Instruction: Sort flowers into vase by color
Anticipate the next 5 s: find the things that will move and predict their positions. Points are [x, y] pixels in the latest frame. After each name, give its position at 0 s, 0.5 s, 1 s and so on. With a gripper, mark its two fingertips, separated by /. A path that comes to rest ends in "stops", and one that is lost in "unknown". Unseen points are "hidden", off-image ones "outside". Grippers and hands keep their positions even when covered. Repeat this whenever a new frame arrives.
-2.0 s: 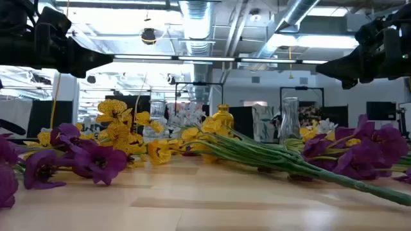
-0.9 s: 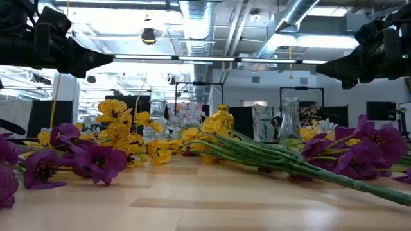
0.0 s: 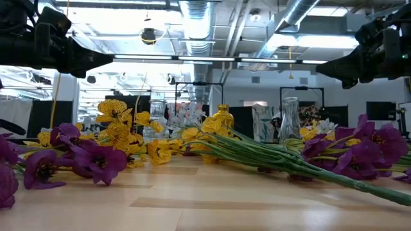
robot's right gripper: [316, 72]/[315, 73] [316, 72]/[315, 73] [317, 64]/[314, 72] [318, 47]/[313, 68] [317, 37]/[313, 59] [309, 45]/[312, 65] [300, 70]/[314, 86] [313, 107]/[335, 116] [312, 137]/[337, 142] [313, 155]/[339, 157] [316, 157]/[333, 159]

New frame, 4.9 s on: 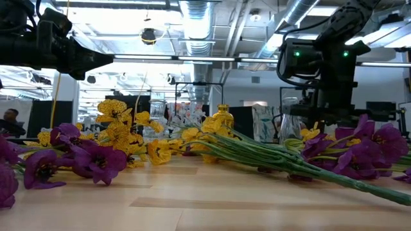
white flower bunch: [323, 139] [311, 137] [297, 117] [275, 92] [255, 63] [261, 31] [279, 19] [283, 29] [278, 41] [274, 52] [274, 52]
purple flower bunch: [164, 146] [169, 145] [173, 144] stops
yellow flower bunch: [260, 157] [276, 158] [286, 158] [292, 158] stops
purple flower bunch: [340, 151] [363, 155] [370, 155] [374, 156] stops
yellow flower bunch: [347, 146] [353, 146] [351, 139] [345, 137] [345, 145] stops
robot's right gripper: [315, 157]/[335, 159] [317, 156]/[323, 157] [288, 130]/[292, 131] [261, 94]/[264, 97] [245, 63]/[247, 65] [250, 26]/[251, 28] [271, 12]/[272, 13] [274, 29]/[276, 29] [265, 44]/[267, 44] [264, 49]/[266, 48] [264, 49]/[266, 49]

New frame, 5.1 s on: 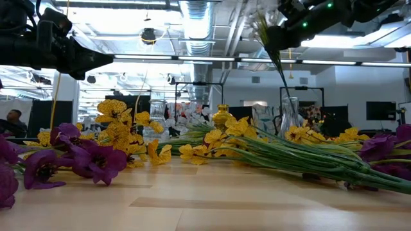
white flower bunch: [274, 53] [277, 74] [279, 82] [279, 82] [279, 81] [278, 80] stops
robot's left gripper: [112, 62]/[112, 62] [112, 62]/[112, 62] [112, 62]/[112, 62] [113, 64]/[113, 62] [113, 64]/[112, 61] [113, 64]/[112, 60] [114, 62]/[112, 57] [120, 50]/[118, 43] [147, 77]/[144, 72] [162, 104]/[159, 102] [167, 136]/[164, 137]
robot's right gripper: [265, 50]/[268, 49] [268, 57]/[276, 54] [272, 65]/[283, 62] [273, 58]/[283, 56] [279, 50]/[289, 49] [284, 34]/[293, 35] [284, 24]/[291, 27] [283, 10]/[289, 16] [283, 9]/[287, 17] [284, 15]/[288, 22] [285, 16]/[289, 22]

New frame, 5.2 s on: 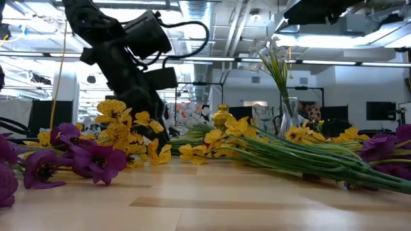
purple flower bunch: [175, 143] [175, 143] [171, 142] [168, 124] [160, 87] [167, 65] [183, 47] [195, 25] [196, 20] [187, 37] [189, 63]
white flower bunch: [200, 128] [200, 128] [198, 128] [199, 121] [197, 92] [196, 68] [197, 53] [195, 46] [199, 58] [219, 98] [222, 112]
yellow flower bunch: [292, 158] [292, 158] [291, 158] [284, 158] [272, 159] [261, 159] stops
purple flower bunch: [374, 156] [374, 156] [372, 156] [363, 155] [341, 151] [300, 144] [277, 142] [283, 145] stops
robot's left gripper: [169, 145]/[167, 148] [167, 155]/[165, 157] [162, 155]/[162, 155] [156, 125]/[156, 125] [146, 80]/[146, 80] [151, 61]/[151, 61] [163, 24]/[163, 25] [165, 6]/[165, 7] [170, 7]/[170, 8] [180, 37]/[179, 38] [172, 65]/[172, 65]

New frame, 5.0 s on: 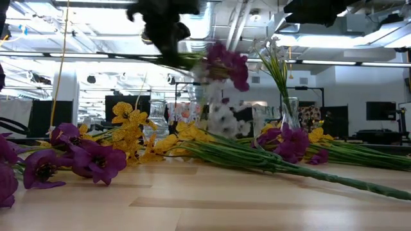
purple flower bunch: [189, 63] [188, 46] [203, 45] [214, 41] [210, 25] [214, 28] [219, 36] [222, 40] [226, 50] [226, 58] [225, 66]
white flower bunch: [222, 112] [226, 122] [226, 122] [226, 122] [226, 122] [226, 122] [226, 122] stops
robot's left gripper: [172, 65]/[172, 65] [182, 48]/[182, 48] [202, 58]/[202, 58] [209, 36]/[209, 36] [213, 21]/[213, 21] [215, 25]/[215, 25] [225, 37]/[225, 37] [226, 41]/[226, 41] [229, 52]/[229, 51] [232, 51]/[233, 50] [230, 54]/[232, 51]
robot's right gripper: [285, 11]/[286, 21] [276, 28]/[277, 37] [275, 32]/[275, 40] [278, 24]/[278, 33] stops

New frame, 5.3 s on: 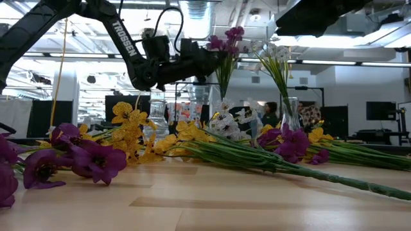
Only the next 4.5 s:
white flower bunch: [229, 124] [229, 124] [229, 124] [229, 124] [229, 124] [229, 124] [229, 124] [229, 124] [231, 125] [237, 129]
robot's left gripper: [227, 58]/[227, 52] [216, 63]/[213, 56] [203, 69]/[198, 63] [190, 53]/[183, 47] [175, 19]/[165, 13] [161, 23]/[154, 13] [147, 56]/[145, 51] [136, 72]/[133, 67] stops
robot's right gripper: [277, 25]/[278, 35] [277, 25]/[278, 35] [277, 25]/[278, 35] [278, 21]/[279, 34] [285, 31]/[287, 46] [294, 46]/[298, 61] [293, 71]/[297, 83] [310, 105]/[317, 118] [342, 141]/[352, 150] [348, 125]/[359, 136]

